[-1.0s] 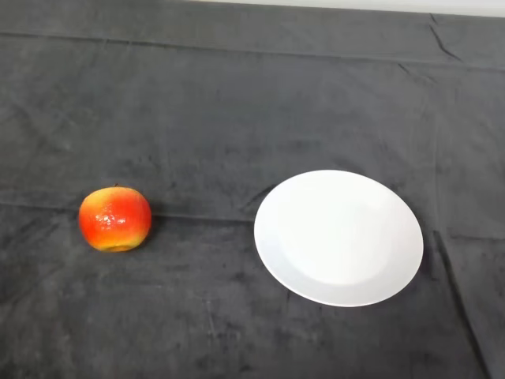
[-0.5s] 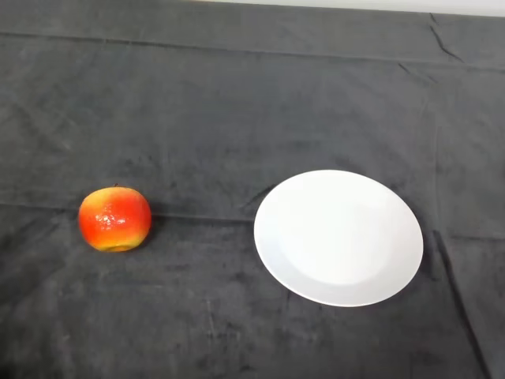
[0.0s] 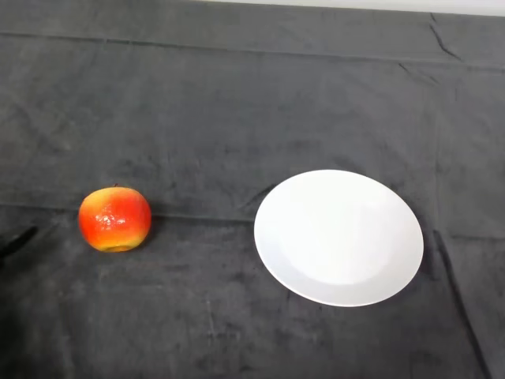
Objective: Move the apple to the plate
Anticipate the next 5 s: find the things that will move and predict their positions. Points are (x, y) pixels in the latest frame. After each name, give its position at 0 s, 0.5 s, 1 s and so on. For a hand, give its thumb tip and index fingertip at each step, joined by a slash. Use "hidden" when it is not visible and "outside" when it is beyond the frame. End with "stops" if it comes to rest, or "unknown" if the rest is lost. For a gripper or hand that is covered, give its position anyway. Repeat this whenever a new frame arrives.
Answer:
red and yellow apple: (115, 219) (115, 219) (115, 219) (115, 219) (144, 224) (150, 221) (170, 223) (217, 196) (255, 210) (294, 210) (321, 238)
black robot hand: (36, 229)/(0, 150) (89, 242)/(0, 150) (133, 256)/(2, 152) (167, 273)/(61, 151) (181, 252)/(151, 178) (185, 248)/(162, 182) (200, 254)/(186, 186) (245, 232)/(235, 157) (277, 248)/(279, 171) (310, 251)/(324, 174) (331, 280)/(357, 207)

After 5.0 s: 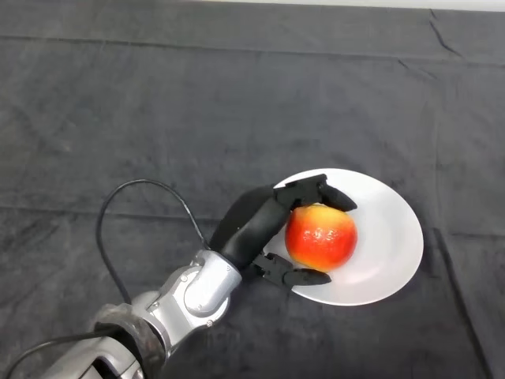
red and yellow apple: (321, 238) (328, 237) (312, 219) (303, 221) (302, 225) (297, 219) stops
black robot hand: (331, 280)/(357, 207) (335, 283)/(361, 197) (332, 283)/(342, 142) (307, 276)/(310, 123) (262, 262)/(252, 96) (200, 250)/(156, 84) (151, 242)/(71, 87) (91, 237)/(0, 99) (19, 219)/(0, 118) outside outside

